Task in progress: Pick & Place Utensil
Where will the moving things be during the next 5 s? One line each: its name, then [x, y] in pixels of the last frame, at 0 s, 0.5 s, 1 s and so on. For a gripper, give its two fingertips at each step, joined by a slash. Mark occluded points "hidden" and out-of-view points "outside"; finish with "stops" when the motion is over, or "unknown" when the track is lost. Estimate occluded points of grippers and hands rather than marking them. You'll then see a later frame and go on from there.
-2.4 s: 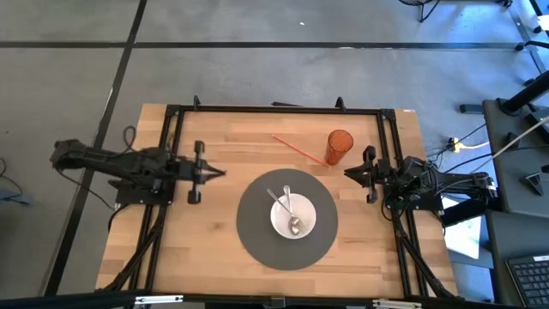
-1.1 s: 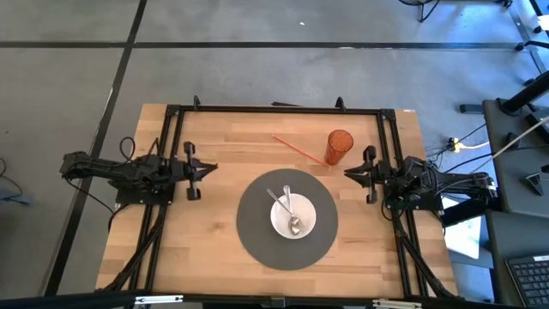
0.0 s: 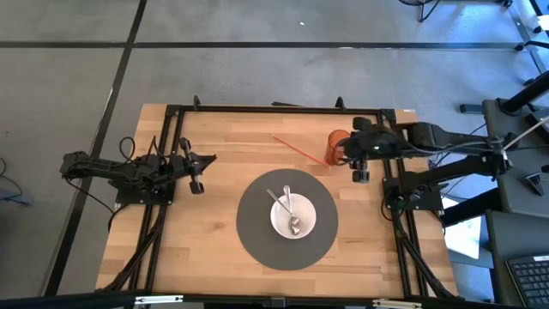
orange textured cup: [339, 147] [339, 147] [339, 147] [339, 147] [339, 147] [339, 147] [338, 147] [339, 151] [339, 169] [337, 187] [336, 188]
robot's right gripper: [338, 158]/[338, 145] [340, 157]/[341, 145] [339, 158]/[340, 146] [337, 160]/[337, 149] [337, 156]/[338, 148] [338, 159]/[338, 151] [336, 157]/[337, 151] [339, 157]/[339, 156] [344, 186]/[343, 185] [337, 201]/[337, 200] [336, 205]/[335, 198]

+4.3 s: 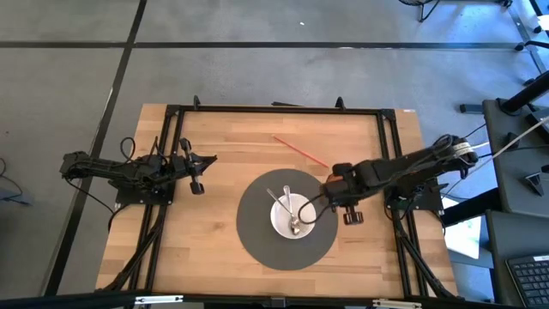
red straw: [301, 151] [301, 151] [301, 151] [301, 151] [301, 151] [301, 151] [301, 151] [301, 151] [289, 147] [277, 142] [299, 158]
robot's right gripper: [338, 199]/[338, 199] [335, 203]/[335, 200] [338, 204]/[336, 193] [300, 142]/[301, 134] [276, 133]/[279, 126] [271, 139]/[277, 129] [278, 145]/[283, 135] [279, 147]/[283, 138] [281, 143]/[281, 142] [261, 135]/[261, 135] [269, 141]/[269, 141]

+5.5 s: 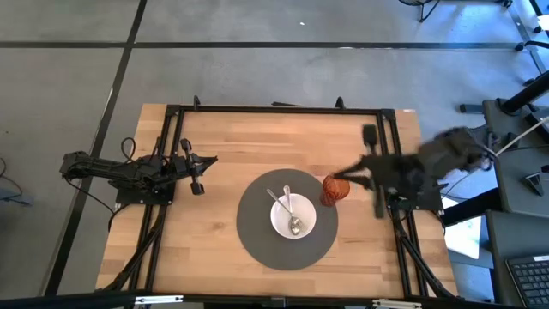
red straw: [329, 179] [345, 181] [341, 185] [334, 190] [332, 189] [332, 189] [331, 189] [331, 189] [331, 190] [329, 192] [327, 193]
robot's right gripper: [333, 173]/[333, 173] [358, 170]/[358, 170] [351, 174]/[351, 174] [336, 180]/[336, 180] [329, 182]/[330, 180] [329, 188]/[330, 174] [333, 193]/[334, 178] [340, 207]/[340, 193] [336, 203]/[336, 195] [330, 205]/[330, 204] [330, 210]/[329, 206]

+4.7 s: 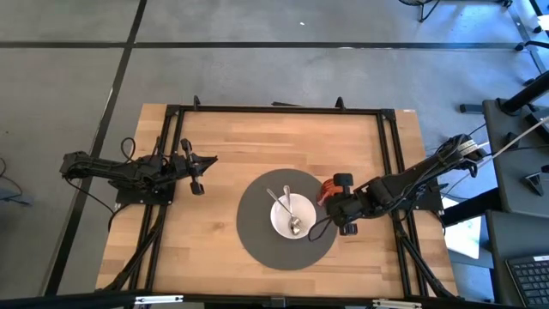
robot's left gripper: [217, 158]/[217, 159] [217, 158]/[217, 159] [217, 158]/[217, 159] [217, 156]/[217, 156] [214, 169]/[214, 169] [215, 162]/[215, 162] [220, 172]/[220, 172] [218, 176]/[218, 177] stops
robot's right gripper: [329, 207]/[329, 205] [327, 212]/[326, 205] [329, 208]/[328, 198] [345, 208]/[345, 207] [367, 173]/[367, 172] [352, 181]/[352, 181] [347, 179]/[347, 179] [346, 173]/[346, 173] stops

